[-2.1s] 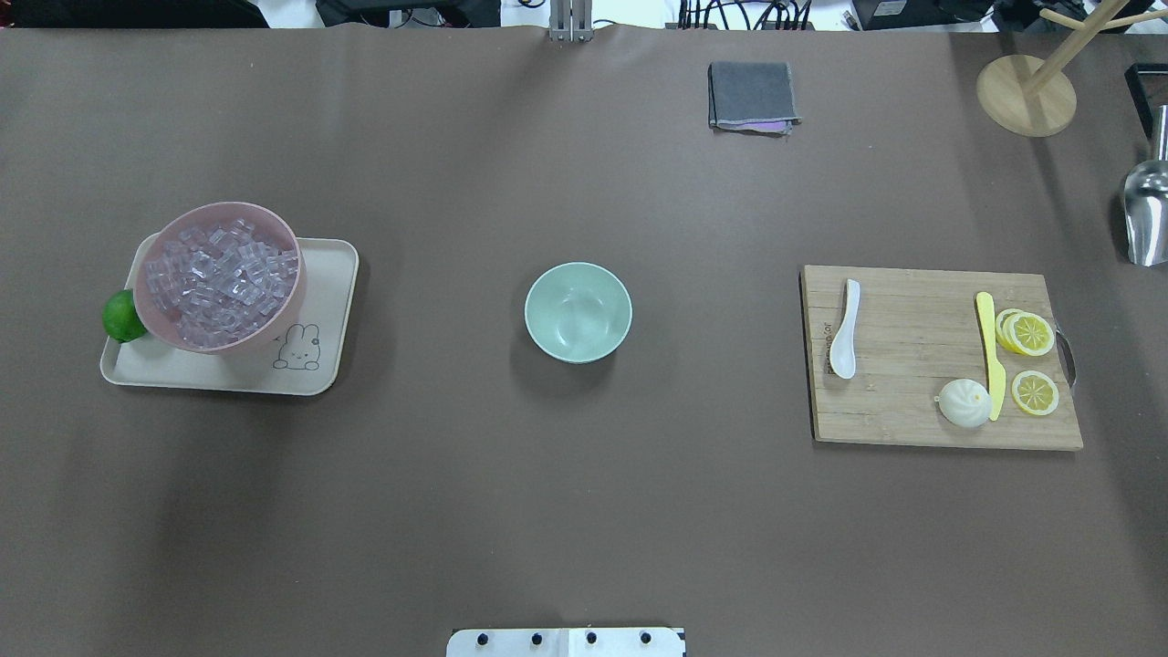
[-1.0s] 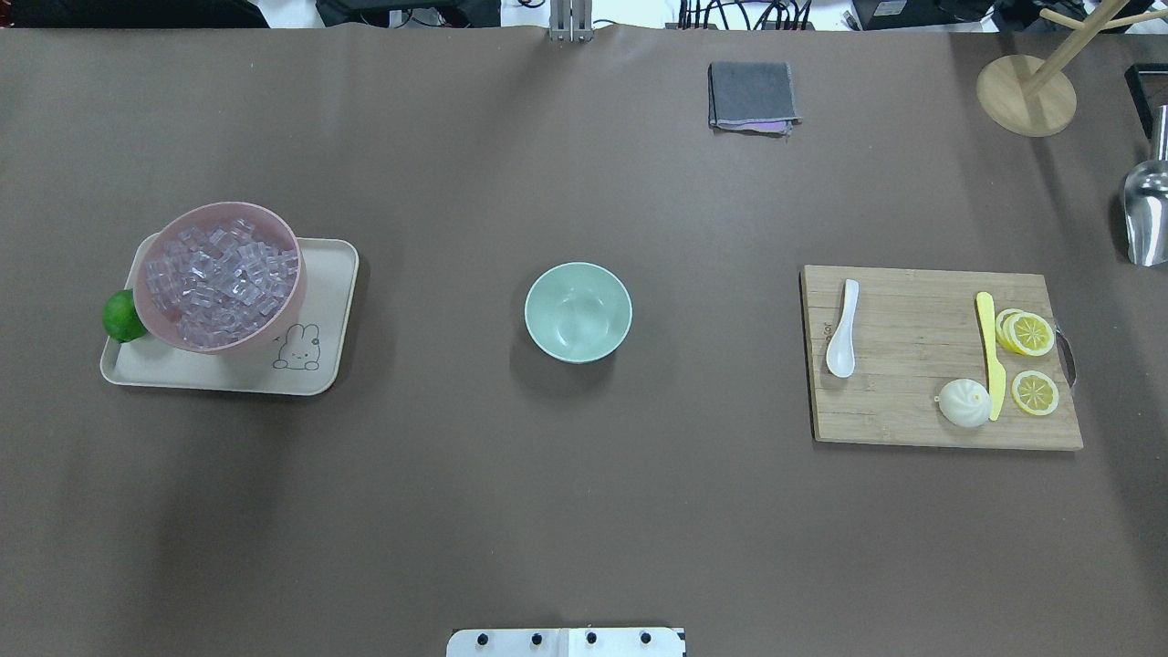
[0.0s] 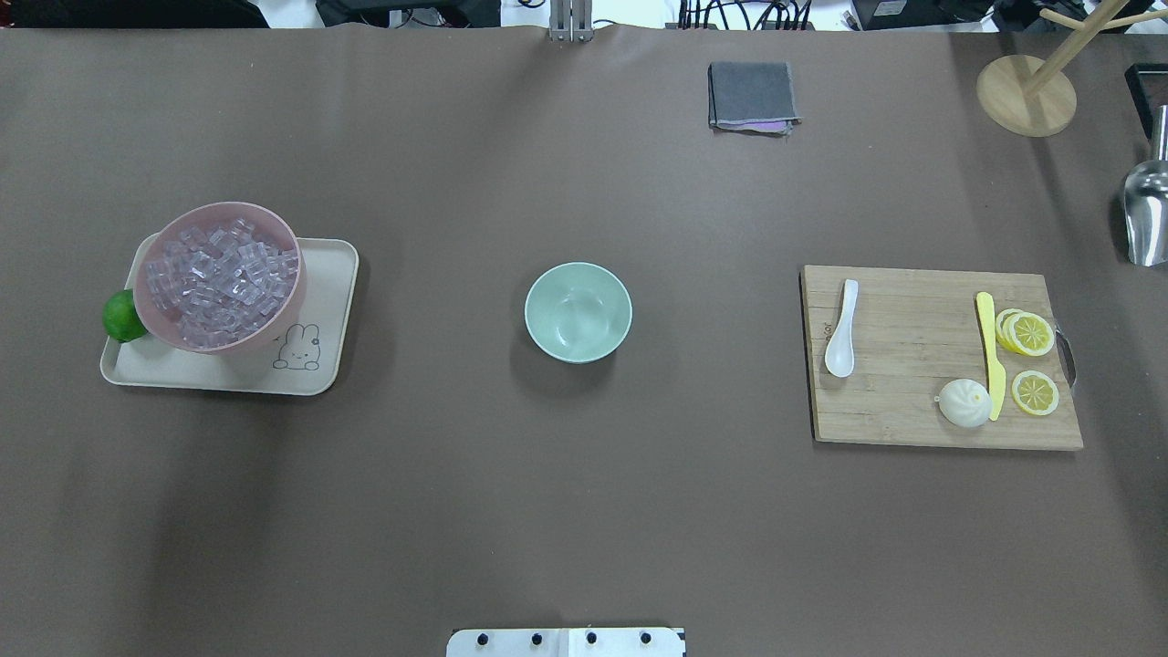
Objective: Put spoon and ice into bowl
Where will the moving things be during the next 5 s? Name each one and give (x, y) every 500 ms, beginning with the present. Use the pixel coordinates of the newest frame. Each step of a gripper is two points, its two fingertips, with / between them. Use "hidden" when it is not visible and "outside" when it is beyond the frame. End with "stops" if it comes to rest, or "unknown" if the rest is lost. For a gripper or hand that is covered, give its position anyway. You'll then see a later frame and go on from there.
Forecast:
white ceramic spoon: (843, 334) (843, 334) (843, 334) (843, 334) (843, 334) (843, 334) (843, 334) (843, 334) (843, 334) (843, 337) (808, 325)
robot's left gripper: outside outside outside outside outside/(7, 228) (37, 221)/(97, 214) (101, 226)/(162, 220) (109, 227)/(171, 220) (112, 225)/(173, 219) (117, 228)/(179, 219) (158, 250)/(222, 243)
robot's right gripper: outside outside outside outside (1084, 234)/(1149, 241) (939, 243)/(1005, 254) (863, 270)/(928, 282) (839, 298)/(899, 308) (830, 308)/(871, 315) (838, 312)/(849, 314) (806, 298)/(817, 301)

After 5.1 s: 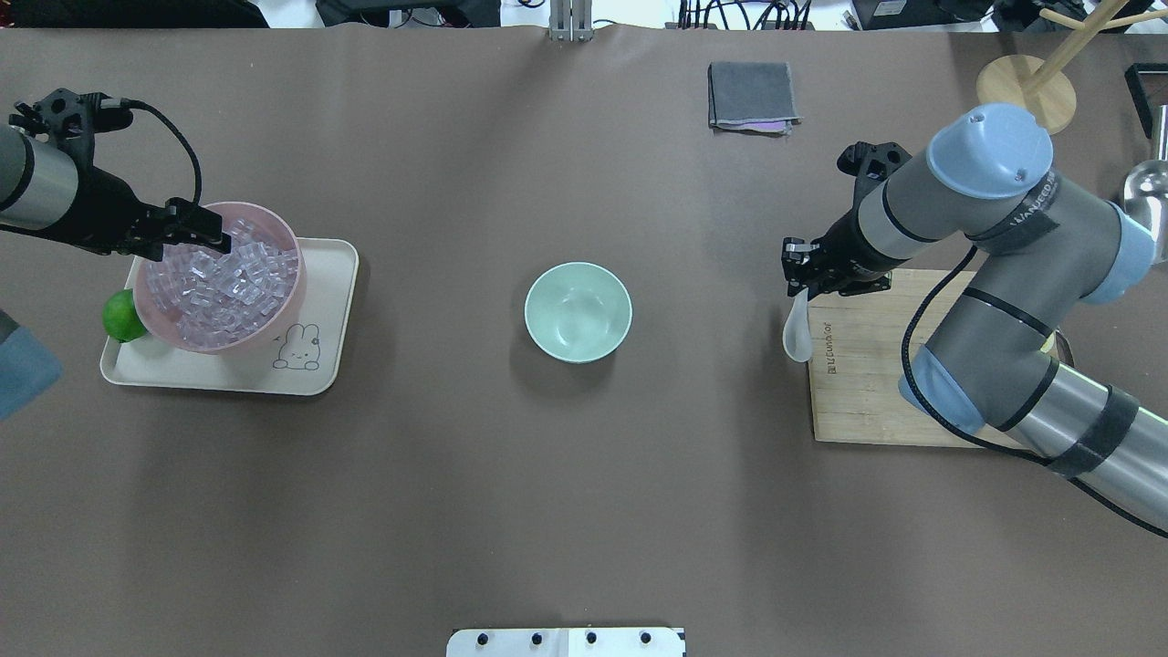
white ceramic spoon: (798, 321) (696, 301) (622, 293) (588, 292) (584, 297) stops
clear ice cube: (215, 266) (215, 266) (215, 266) (215, 266) (215, 266) (215, 266) (237, 251) (303, 244) (460, 252) (558, 290) (558, 333)
robot's left gripper: (162, 252)/(226, 246) (170, 249)/(229, 253) (175, 252)/(229, 263) (168, 252)/(216, 264) (177, 256)/(214, 266) (188, 258)/(208, 264) (196, 253)/(213, 258) (291, 231)/(307, 235) (447, 257)/(465, 259) (544, 274)/(561, 276) (505, 274)/(566, 285)
robot's right gripper: (786, 289)/(798, 292) (688, 267)/(699, 272) (614, 255)/(625, 261) (596, 256)/(606, 263) (594, 252)/(604, 259) (579, 239)/(615, 264) (596, 226)/(655, 267) (720, 235)/(782, 270) (840, 245)/(906, 269) (978, 256)/(1047, 271) (1047, 262)/(1117, 274)

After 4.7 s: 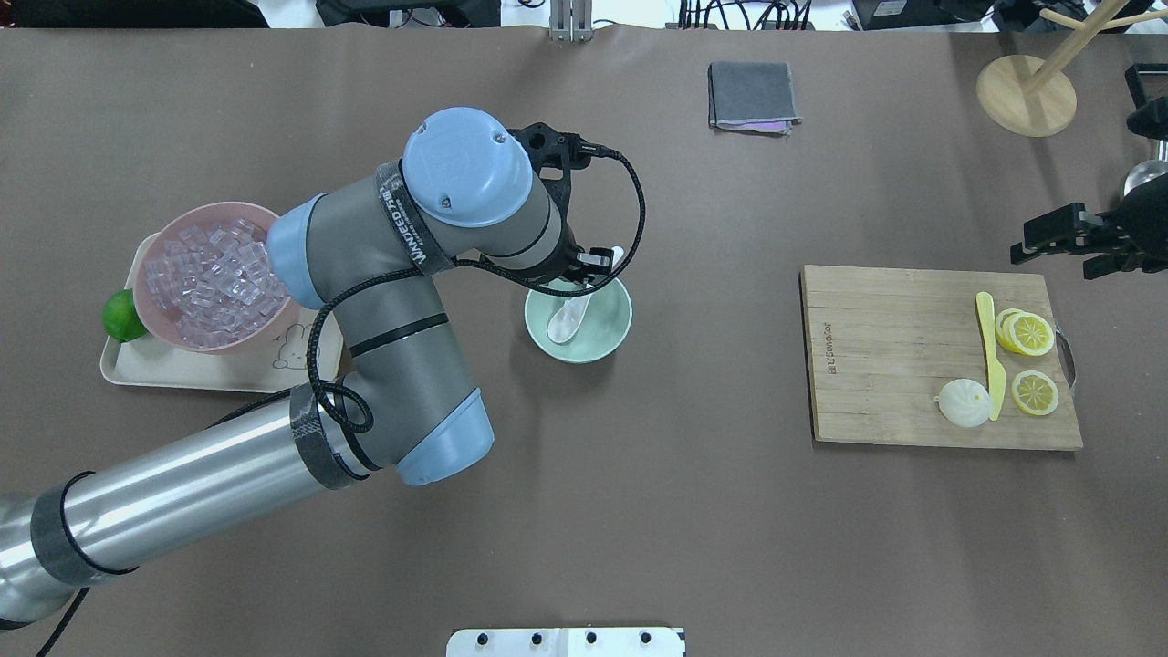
robot's left gripper: (548, 275)/(578, 279) (428, 265)/(498, 285) (209, 209)/(285, 240) outside/(8, 236) outside outside outside outside stops
robot's right gripper: (1020, 258)/(1089, 271) (1071, 265)/(1142, 274) outside outside outside outside outside outside stops

